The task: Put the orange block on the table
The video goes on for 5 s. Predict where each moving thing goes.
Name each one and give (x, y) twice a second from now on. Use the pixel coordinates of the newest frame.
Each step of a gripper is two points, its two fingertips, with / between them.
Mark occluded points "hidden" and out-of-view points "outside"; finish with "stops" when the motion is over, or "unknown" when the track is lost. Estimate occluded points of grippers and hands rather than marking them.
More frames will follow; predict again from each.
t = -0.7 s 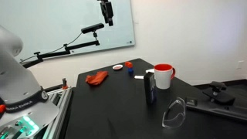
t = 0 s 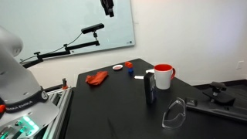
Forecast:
gripper: (112, 17)/(108, 15) (125, 28)/(121, 27) (133, 41)/(128, 38) (133, 46)/(127, 43) (133, 51)/(127, 48) (132, 53)/(126, 50) (130, 59)/(124, 56) (130, 61)/(123, 59) (131, 63)/(124, 61) stops

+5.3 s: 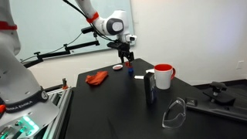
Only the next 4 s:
orange block: (129, 64) (128, 64) (128, 64) (127, 62) (127, 67) (127, 77) (126, 86) (124, 91) (124, 92)
gripper: (131, 66)/(123, 63) (129, 67)/(125, 65) (128, 66)/(127, 66) (128, 65)/(127, 65) (122, 67)/(121, 67) (123, 84)/(122, 83) (123, 90)/(122, 89) (124, 91)/(122, 86) (126, 71)/(123, 65)

